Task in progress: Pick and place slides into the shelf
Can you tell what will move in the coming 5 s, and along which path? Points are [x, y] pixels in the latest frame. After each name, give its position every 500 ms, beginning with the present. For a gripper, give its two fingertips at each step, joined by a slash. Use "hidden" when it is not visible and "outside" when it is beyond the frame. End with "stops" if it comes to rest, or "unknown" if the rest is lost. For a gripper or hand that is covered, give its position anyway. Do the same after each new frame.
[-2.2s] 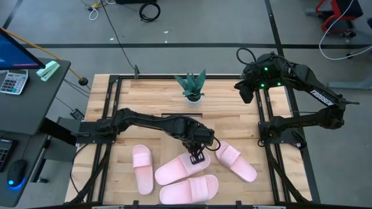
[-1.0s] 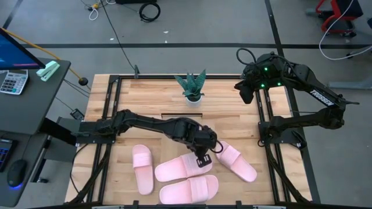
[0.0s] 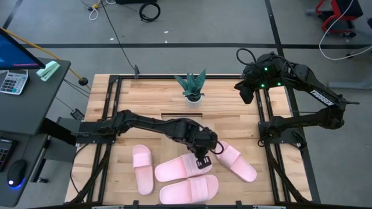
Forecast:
robot's left gripper: [205, 152]/[205, 153] [208, 150]/[208, 151] [192, 138]/[192, 138] [168, 118]/[169, 119] [147, 107]/[147, 107] [145, 128]/[145, 129] [145, 139]/[145, 139] [144, 140]/[144, 141] [137, 143]/[137, 144] [138, 142]/[138, 143] [139, 140]/[139, 141]
robot's right gripper: [234, 88]/[235, 86] [234, 88]/[235, 86] [238, 87]/[239, 86] [239, 88]/[240, 86] [240, 87]/[241, 86] [239, 86]/[240, 85] [240, 87]/[242, 87] [246, 92]/[247, 92] [244, 95]/[246, 94] [243, 129]/[245, 128] [241, 145]/[244, 143]

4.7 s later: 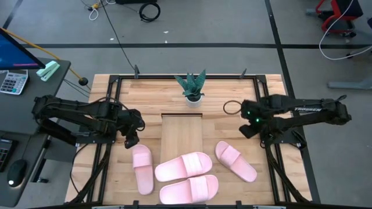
pink slide sandal: [235, 161] [235, 161] [235, 161] [234, 160] [233, 158] [232, 157] [240, 139] [239, 108] [242, 88] [218, 99] [198, 102]
robot's right gripper: [247, 138]/[249, 136] [241, 150]/[246, 148] [243, 160]/[252, 157] [240, 163]/[249, 160] [235, 168]/[241, 165] [238, 161]/[239, 161] [248, 144]/[249, 143] [247, 114]/[248, 114] [250, 96]/[251, 95] [229, 104]/[230, 102] [208, 104]/[208, 103]

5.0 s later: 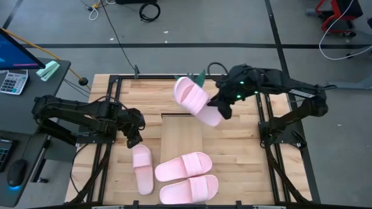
pink slide sandal: [198, 102] [186, 114] [177, 124] [172, 134] [173, 143] [175, 146] [177, 148] stops
robot's left gripper: [142, 140]/[142, 141] [141, 131]/[141, 132] [131, 111]/[131, 112] [131, 112]/[131, 113] [131, 112]/[131, 113] [131, 112]/[131, 113] [131, 112]/[131, 113] [131, 112]/[131, 113] [131, 112]/[131, 113] [132, 114]/[133, 116] [135, 131]/[135, 132]
robot's right gripper: [208, 104]/[208, 103] [197, 115]/[197, 114] [185, 122]/[185, 121] [181, 132]/[181, 131] [182, 140]/[182, 139] [185, 144]/[185, 143] [185, 144]/[185, 142] [185, 145]/[186, 140] [185, 137]/[186, 130] [199, 107]/[201, 100] [211, 102]/[214, 94]

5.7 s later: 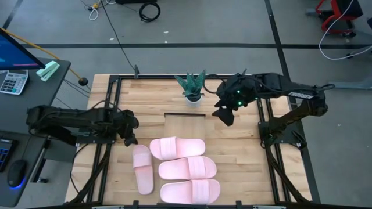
pink slide sandal: [143, 169] [143, 169] [143, 169] [143, 169] [143, 169] [143, 169] [144, 171] [145, 173] [145, 174] [146, 178] [146, 182]
robot's left gripper: [137, 142]/[138, 143] [138, 144]/[139, 146] [138, 146]/[138, 148] [138, 147]/[138, 149] [141, 145]/[142, 148] [137, 141]/[140, 144] [139, 146]/[141, 149] [139, 147]/[140, 150] [139, 149]/[141, 153] [140, 155]/[141, 158] [142, 158]/[143, 159]
robot's right gripper: [212, 115]/[215, 107] [215, 129]/[216, 119] [208, 134]/[208, 122] stops

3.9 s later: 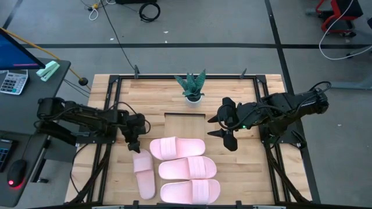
pink slide sandal: [145, 174] [146, 177] [146, 181] [147, 185] [150, 171] [152, 157] [165, 130] [175, 103] [176, 113] [178, 122] [179, 124]
robot's left gripper: [138, 149]/[140, 153] [141, 154]/[142, 157] [143, 157]/[143, 159] [142, 161]/[142, 161] [133, 157]/[133, 157] [123, 143]/[123, 143] [150, 110]/[150, 110] [145, 91]/[146, 91] [151, 108]/[151, 108] [153, 116]/[154, 116] [154, 121]/[154, 121]
robot's right gripper: [208, 134]/[209, 122] [208, 134]/[209, 122] [208, 134]/[209, 122] [208, 133]/[209, 122] [210, 133]/[210, 122] [211, 133]/[212, 122] [213, 133]/[213, 123] [218, 133]/[219, 123] stops

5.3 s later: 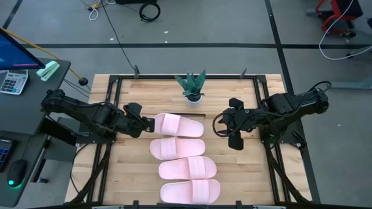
robot's left gripper: [152, 122]/[152, 123] [151, 123]/[152, 123] [150, 122]/[155, 123] [166, 118]/[168, 121] [179, 118]/[179, 119] [169, 117]/[169, 117] [149, 110]/[149, 110] [143, 111]/[143, 111] [139, 111]/[139, 111] [142, 120]/[142, 120] [145, 126]/[145, 126]
robot's right gripper: [218, 132]/[219, 123] [218, 132]/[219, 123] [218, 132]/[219, 123] [222, 129]/[222, 119] [239, 112]/[240, 104] [236, 112]/[236, 110] [232, 106]/[232, 106] [230, 101]/[230, 101] stops

